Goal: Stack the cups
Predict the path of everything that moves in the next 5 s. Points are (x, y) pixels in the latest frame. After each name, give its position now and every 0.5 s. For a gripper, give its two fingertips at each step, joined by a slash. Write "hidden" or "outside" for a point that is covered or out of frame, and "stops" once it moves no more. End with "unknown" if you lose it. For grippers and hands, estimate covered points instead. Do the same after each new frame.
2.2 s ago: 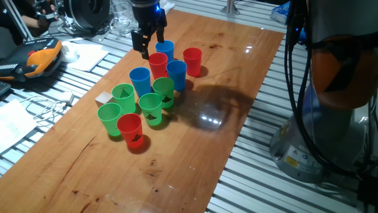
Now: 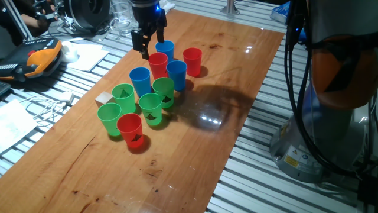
gripper: (146, 58)/(160, 43) (146, 58)/(160, 43) (146, 58)/(160, 43) (149, 58)/(159, 46) (152, 56)/(157, 51) (155, 54)/(155, 54) stops

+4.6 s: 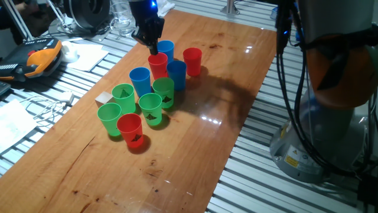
gripper: (154, 54)/(154, 54) (154, 54)/(154, 54) (154, 54)/(154, 54) (154, 54)/(154, 54) (143, 66)/(149, 63) (138, 76)/(146, 73) (138, 80)/(146, 77) (137, 81)/(149, 74) (136, 82)/(148, 74) (126, 96)/(139, 90) (119, 107)/(134, 102)

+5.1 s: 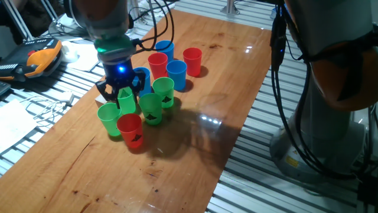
red plastic cup: (131, 131) (131, 131) (131, 131) (131, 131) (131, 131) (131, 131) (132, 130) (132, 129) (133, 127) (134, 121) (135, 115)
green plastic cup: (111, 119) (111, 119) (111, 119) (111, 119) (111, 119) (111, 119) (111, 119) (111, 119) (111, 118) (112, 114) (113, 110)
gripper: (119, 106)/(134, 102) (118, 107)/(134, 104) (117, 112)/(133, 111) (117, 112)/(132, 113) (115, 112)/(131, 114) (115, 112)/(130, 116) (114, 115)/(128, 120) (114, 119)/(128, 123) (117, 119)/(127, 123) (121, 120)/(124, 121) (122, 112)/(124, 113)

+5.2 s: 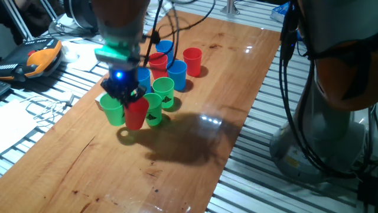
red plastic cup: (136, 113) (139, 109) (139, 110) (137, 122) stops
green plastic cup: (113, 109) (116, 105) (116, 106) (115, 120) (115, 124) stops
gripper: (124, 107)/(126, 108) (127, 103)/(129, 103) (127, 105)/(129, 105) (125, 118)/(127, 118) (125, 121)/(126, 122) (124, 123)/(126, 123) (124, 123)/(126, 123) (120, 121)/(129, 122) (115, 116)/(130, 117) stops

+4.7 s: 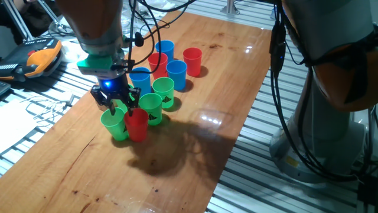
green plastic cup: (151, 109) (151, 109) (151, 109) (151, 109) (151, 109) (151, 108) (151, 107) (150, 104) (148, 98) (149, 93) (150, 93)
gripper: (114, 113)/(130, 114) (114, 113)/(129, 115) (115, 107)/(130, 107) (118, 101)/(134, 99) (123, 100)/(137, 98) (127, 102)/(141, 98) (133, 105)/(142, 103) (136, 102)/(137, 102) (133, 91)/(134, 91) (135, 86)/(136, 86) (138, 83)/(139, 83)

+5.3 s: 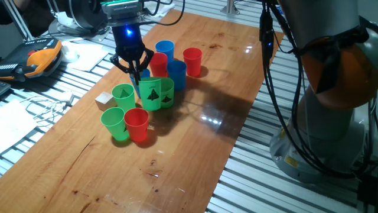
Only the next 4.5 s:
green plastic cup: (150, 93) (150, 92) (151, 89) (151, 90) (153, 91) (152, 88) (151, 87) (148, 88) (143, 94) (141, 99)
gripper: (138, 84)/(138, 84) (138, 84)/(138, 84) (138, 83)/(138, 83) (139, 84)/(139, 83) (141, 84)/(141, 84) (141, 84)/(141, 84) (141, 84)/(141, 84) (134, 80)/(135, 79) (131, 88)/(131, 87) (127, 95)/(128, 95)

